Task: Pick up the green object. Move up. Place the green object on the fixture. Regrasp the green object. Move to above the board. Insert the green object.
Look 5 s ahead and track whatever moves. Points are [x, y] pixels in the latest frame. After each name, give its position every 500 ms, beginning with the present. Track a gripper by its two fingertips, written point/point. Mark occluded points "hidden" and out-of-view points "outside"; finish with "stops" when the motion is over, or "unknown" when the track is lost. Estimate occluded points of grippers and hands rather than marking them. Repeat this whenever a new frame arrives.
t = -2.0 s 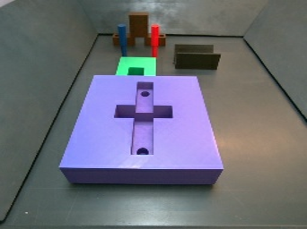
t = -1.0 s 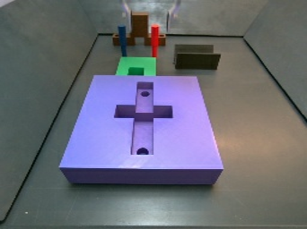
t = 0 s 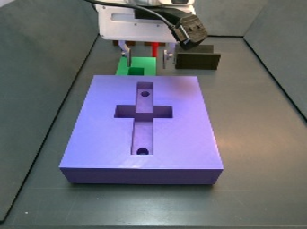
green U-shaped block: [136, 70] [136, 70] [136, 70] [136, 70] [136, 69] [136, 69] [137, 68] [142, 60] [150, 47] [165, 32] [183, 19]
gripper: [163, 67]/[131, 65] [167, 74]/[134, 72] [166, 78]/[134, 76] [166, 82]/[135, 80] [156, 82]/[142, 81] [156, 80]/[142, 79] [157, 80]/[143, 79] [158, 71]/[144, 70] [166, 59]/[150, 59] [192, 39]/[175, 39] [211, 23]/[192, 22]

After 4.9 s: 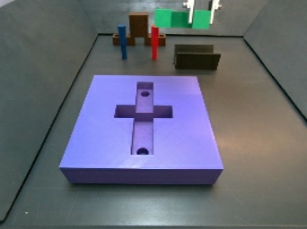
green U-shaped block: [182, 19] [190, 21] [202, 23] [206, 25] [205, 36] [205, 46] [203, 47] [201, 49] stops
gripper: [209, 23]/[190, 22] [217, 21]/[199, 20] [231, 20]/[213, 20] [233, 18]/[216, 20] [230, 31]/[214, 32] [229, 42]/[215, 43] [226, 42]/[212, 43] [224, 45]/[210, 46] [239, 35]/[206, 37] [250, 19]/[215, 21] [257, 13]/[222, 14]

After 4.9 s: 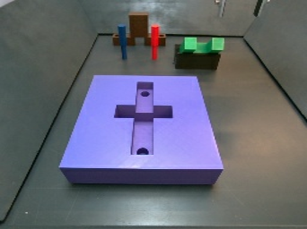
green U-shaped block: [201, 49] [201, 49] [201, 49] [201, 49] [201, 49] [201, 49] [202, 49] [202, 49] [203, 48] [204, 47] [211, 23]
gripper: [256, 14]/[221, 15] [256, 10]/[221, 12] [251, 6]/[216, 8] [243, 10]/[209, 13] [238, 26]/[206, 27] [235, 38]/[205, 38] [231, 48]/[201, 48] [223, 48]/[210, 48] [224, 46]/[211, 46] [224, 46]/[211, 46] [231, 25]/[216, 25]

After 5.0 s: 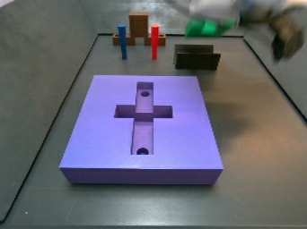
green U-shaped block: [211, 23] hidden hidden hidden hidden hidden [132, 17] [135, 34] [138, 62] [143, 80] [147, 90]
gripper: [231, 25]/[216, 25] outside outside outside outside outside outside [174, 30]/[146, 32] [179, 55]/[153, 56] [175, 71]/[151, 72] [183, 82]/[159, 83]

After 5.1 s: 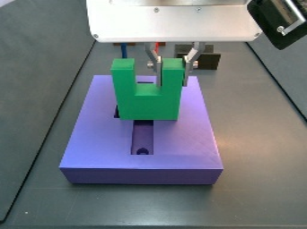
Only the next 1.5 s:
green U-shaped block: [148, 90] [142, 88] [141, 89] [143, 101]
gripper: [183, 82]/[159, 83] [177, 81]/[154, 81] [175, 83]/[152, 83] [176, 95]/[154, 95]

